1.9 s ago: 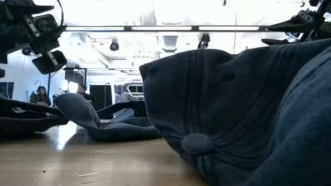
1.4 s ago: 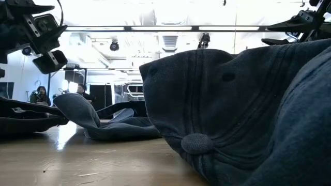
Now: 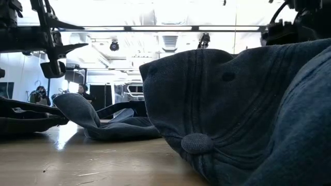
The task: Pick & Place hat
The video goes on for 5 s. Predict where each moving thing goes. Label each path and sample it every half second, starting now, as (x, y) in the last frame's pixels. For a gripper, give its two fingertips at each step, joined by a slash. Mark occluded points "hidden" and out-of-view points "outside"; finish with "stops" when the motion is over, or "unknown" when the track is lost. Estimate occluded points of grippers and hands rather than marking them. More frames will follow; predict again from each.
blue denim cap: (256, 119) (245, 116) (213, 104) (165, 101) (122, 104) (98, 106) (101, 101) (126, 97) (155, 85) (162, 41) (157, 30)
blue denim cap: (111, 119) (111, 119) hidden hidden hidden hidden hidden hidden hidden hidden (102, 116)
dark grey-green cap: hidden hidden hidden hidden hidden (198, 125) (210, 126) (221, 124) (223, 121) stops
robot's left gripper: (88, 49)/(87, 36) (86, 53)/(86, 40) (73, 64)/(75, 49) (43, 58)/(45, 39) (11, 58)/(6, 35) outside outside (66, 159)/(29, 155) (52, 76)/(36, 64) outside outside
robot's right gripper: outside outside/(328, 104) (300, 41)/(304, 89) (260, 43)/(262, 88) (210, 66)/(215, 86) (190, 64)/(201, 94) (188, 60)/(202, 92) (167, 9)/(180, 47) (177, 19)/(178, 20) outside (172, 19)/(172, 19)

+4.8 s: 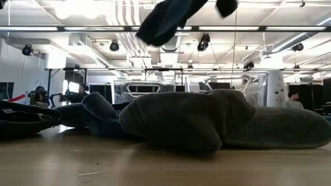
blue denim cap: (167, 14) (143, 53) (144, 90) (147, 92) (148, 99) (146, 108) stops
blue denim cap: (102, 116) (102, 116) (102, 116) (101, 116) (101, 116) (100, 116) (101, 117) (102, 117) (102, 118) (102, 117) (116, 96)
dark grey-green cap: (223, 121) (223, 121) (223, 121) (223, 121) (223, 121) (223, 121) (224, 122) (225, 122) (227, 122) (227, 122) (232, 120)
robot's left gripper: outside outside (64, 4)/outside (64, 12)/(64, 6) (64, 14)/(64, 8) (49, 34)/(43, 28) (67, 80)/(65, 75) (92, 91)/(89, 87) (93, 112)/(89, 109) (105, 112)/(100, 107) (105, 73)/(105, 73)
robot's right gripper: outside/(178, 0) (148, 40)/(148, 40) (133, 74)/(134, 74) (122, 90)/(130, 94) (149, 59)/(165, 66) (153, 40)/(166, 55) (93, 75)/(118, 89) (91, 125)/(121, 132) (95, 135)/(123, 139) (97, 138)/(124, 140) (110, 70)/(129, 76)

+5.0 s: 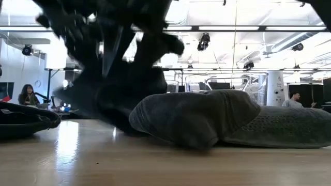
blue denim cap: (146, 108) (146, 108) (145, 109) (144, 110) (147, 111) (152, 111) (142, 112) (136, 112) (136, 112) (136, 112) (143, 112)
blue denim cap: (116, 96) (134, 18) (138, 46) (141, 74) (148, 83) (159, 83) (156, 71) (155, 77) (158, 86) (158, 86) (160, 87)
dark grey-green cap: (232, 120) (232, 120) (232, 120) (232, 120) (232, 120) (232, 120) (242, 122) (248, 123) (248, 123) (248, 123) (258, 123)
clear plastic bin: (146, 102) (146, 102) (144, 102) (143, 102) (146, 101) (152, 100) (139, 99) (130, 98) (130, 98) (130, 98) (139, 98)
clear plastic bin: (227, 100) (227, 100) (227, 100) (227, 100) (229, 100) (235, 100) (236, 100) stops
robot's left gripper: (105, 73)/(105, 73) (122, 10)/(122, 10) (141, 53)/(141, 53) (141, 71)/(141, 71) (143, 74)/(144, 75) (161, 63)/(166, 63) (156, 62)/(160, 62) (151, 44)/(156, 39) (129, 40)/(131, 35) (88, 84)/(91, 83) (111, 103)/(115, 100)
robot's right gripper: (110, 70)/(129, 76) outside outside/(222, 1) (222, 5)/(234, 11) (222, 5)/(234, 10) (222, 6)/(234, 11) (217, 21)/(229, 27) (189, 44)/(202, 50) (190, 58)/(205, 65) (179, 64)/(192, 70) (170, 71)/(182, 79)

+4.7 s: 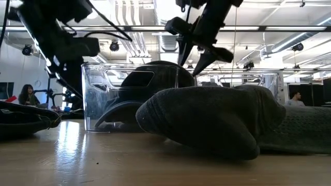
blue denim cap: (136, 112) (148, 112) (161, 113) (164, 113) (163, 113) (163, 113) (160, 112) (156, 111) stops
blue denim cap: (158, 86) (162, 88) (166, 89) (167, 91) (167, 91) (167, 91) (162, 93) (157, 95) stops
dark grey-green cap: (248, 123) (264, 123) (281, 124) (289, 125) stops
clear plastic bin: (130, 98) (145, 98) (160, 98) (165, 98) (164, 98) (164, 98) (160, 99) (156, 101) stops
clear plastic bin: (236, 100) (241, 100) (245, 100) stops
robot's left gripper: (89, 98)/(92, 97) (116, 109)/(119, 107) (123, 100)/(127, 97) (117, 99)/(120, 99) (128, 33)/(126, 19) (142, 50)/(137, 44) (110, 57)/(104, 52) (84, 60)/(80, 55) (6, 55)/outside outside outside
robot's right gripper: (178, 70)/(190, 77) (161, 68)/(173, 77) (160, 83)/(172, 90) (152, 61)/(164, 71) (187, 54)/(196, 62) (204, 51)/(197, 57) (184, 85)/(177, 86) (168, 91)/(167, 90) (156, 67)/(157, 66) (172, 51)/(171, 53) (189, 44)/(187, 48)

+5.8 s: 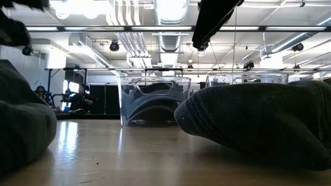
charcoal cap: (10, 119) (10, 119) (10, 119) (12, 118) (16, 111) (31, 89) (55, 55) (70, 34) hidden hidden hidden
robot's right gripper: (195, 42)/(195, 47) (201, 41)/(201, 47) (205, 43)/(204, 48) (206, 45)/(205, 50) (207, 45)/(206, 50) (207, 46)/(206, 50) (213, 44)/(210, 50) outside outside outside outside

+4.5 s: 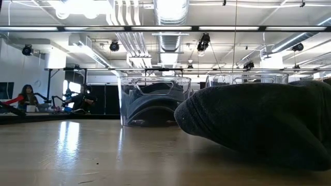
blue denim cap: (155, 111) (155, 111) (155, 111) (155, 111) (156, 110) (157, 108) (144, 110) (136, 111) (134, 111) (133, 111) (131, 111)
blue denim cap: (156, 96) (156, 96) (156, 96) (156, 96) (157, 95) (159, 94) (146, 96) (139, 96) (138, 96) stops
charcoal cap: hidden hidden hidden (233, 3) (231, 40) (229, 67) (231, 74) (228, 81) (223, 92) (224, 93) (225, 98)
clear plastic bin: (155, 101) (155, 101) (155, 101) (155, 101) (156, 100) (158, 99) (143, 101) (136, 102) (135, 102) stops
robot's left gripper: outside outside outside outside (221, 43)/(221, 43) (223, 60)/(223, 60) (220, 73)/(222, 68) (211, 76)/(214, 72) (202, 82)/(205, 77) (195, 81)/(199, 76) (189, 85)/(198, 75)
robot's right gripper: outside outside outside outside outside outside outside (246, 12)/(257, 20) (225, 60)/(236, 63) (218, 79)/(229, 83) (214, 90)/(225, 93)

